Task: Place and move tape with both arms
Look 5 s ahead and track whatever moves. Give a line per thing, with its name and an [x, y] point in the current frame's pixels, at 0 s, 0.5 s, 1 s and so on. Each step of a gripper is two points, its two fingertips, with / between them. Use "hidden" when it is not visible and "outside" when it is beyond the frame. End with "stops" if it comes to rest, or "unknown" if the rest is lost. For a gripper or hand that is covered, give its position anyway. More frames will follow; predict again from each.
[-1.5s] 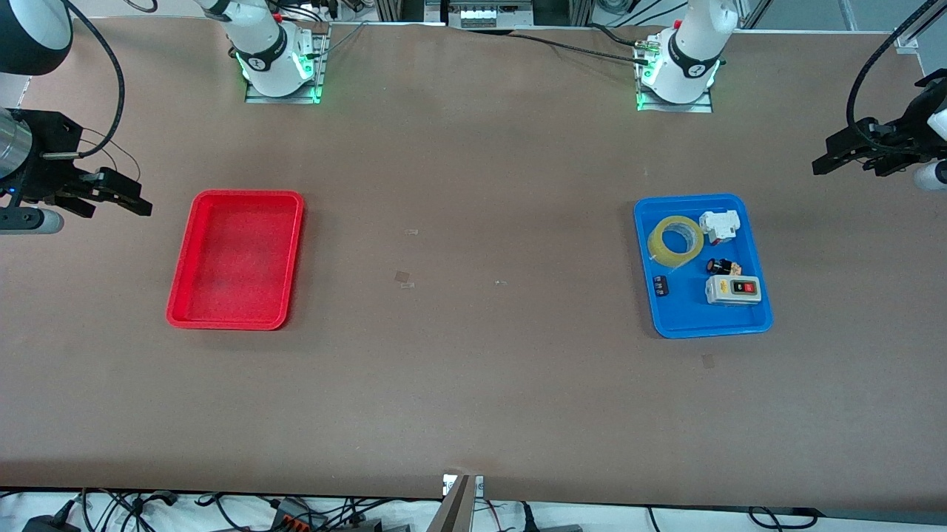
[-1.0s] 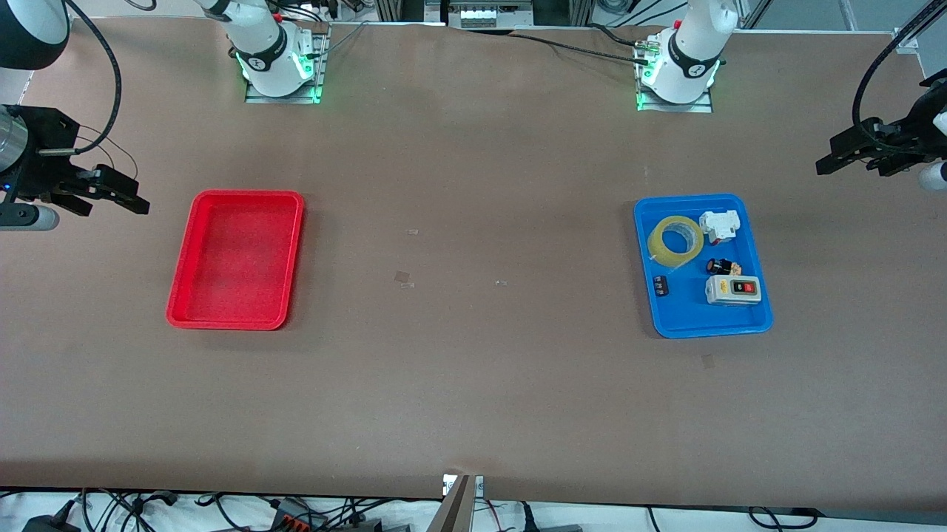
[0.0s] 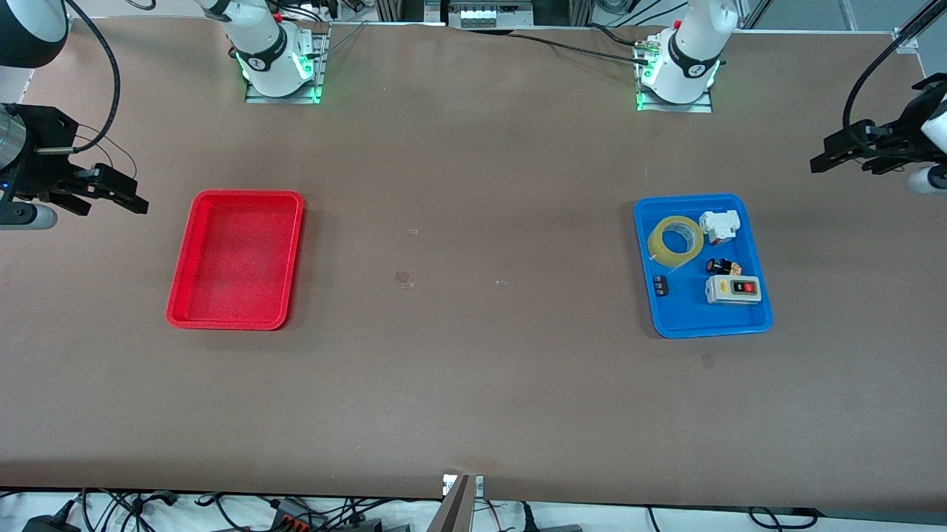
yellow tape roll: [675, 241] [675, 241] [675, 241] [675, 241] [675, 241] [674, 244] [636, 249] [532, 250] [464, 248] [452, 251] [453, 251]
robot's left gripper: [819, 165]/[879, 166] [749, 196]/[800, 201] [709, 225]/[752, 229] [688, 242]/[727, 245] [685, 242]/[714, 244] [701, 240]/[709, 240] [660, 243]/[669, 242] [539, 239]/[547, 236] [470, 239]/[477, 235] [458, 245]/[479, 233] [472, 258]/[507, 236]

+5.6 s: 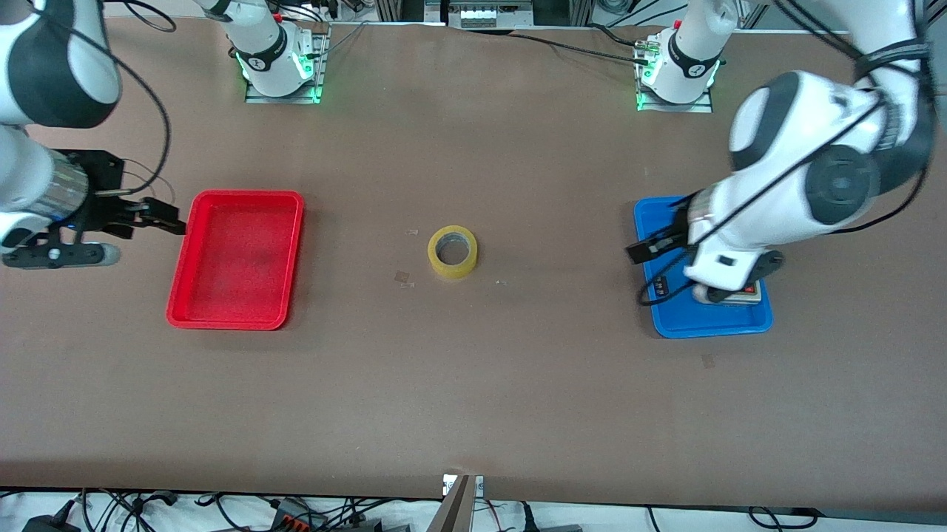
yellow tape roll: [453, 251] [453, 251] [453, 251] [453, 251] [453, 251] [453, 252] [404, 258] [323, 265] [239, 272] [236, 257] [241, 248]
robot's left gripper: [636, 249]/[680, 226] [749, 219]/[799, 212] [829, 195]/[889, 203] [837, 193]/[903, 201] [827, 187]/[891, 193] [829, 186]/[892, 193] [827, 185]/[890, 191] stops
robot's right gripper: [131, 232]/[182, 229] [221, 244]/[269, 236] [360, 247]/[403, 237] [416, 252]/[455, 245] [420, 256]/[458, 252] [431, 258]/[440, 257] [405, 257]/[414, 257] [251, 273]/[261, 275] [196, 270]/[204, 273] [218, 253]/[226, 255] [208, 248]/[234, 251]

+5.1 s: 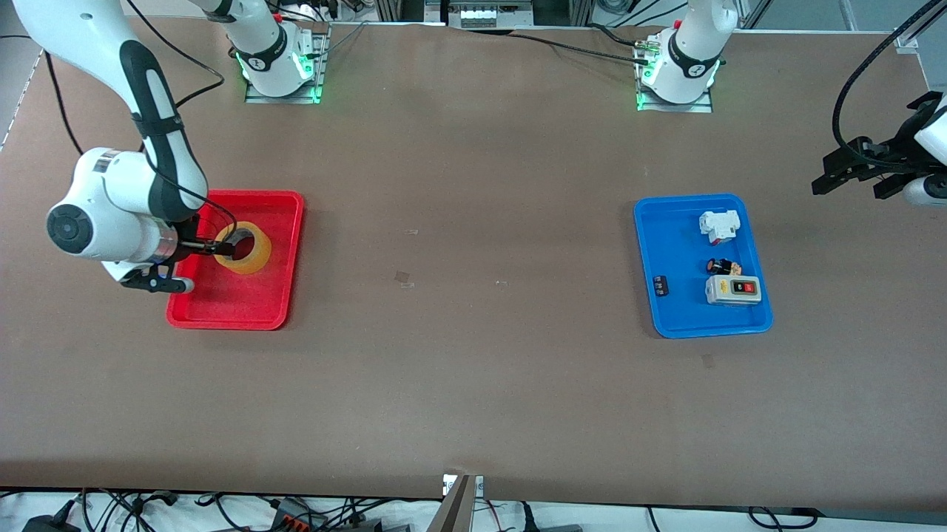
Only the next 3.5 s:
robot's right gripper: [199, 250]/[232, 254] [124, 260]/[170, 264] [94, 263]/[146, 263] [76, 254]/[130, 255] [91, 237]/[144, 237] [94, 227]/[147, 227] [99, 208]/[151, 207] [99, 195]/[152, 195]

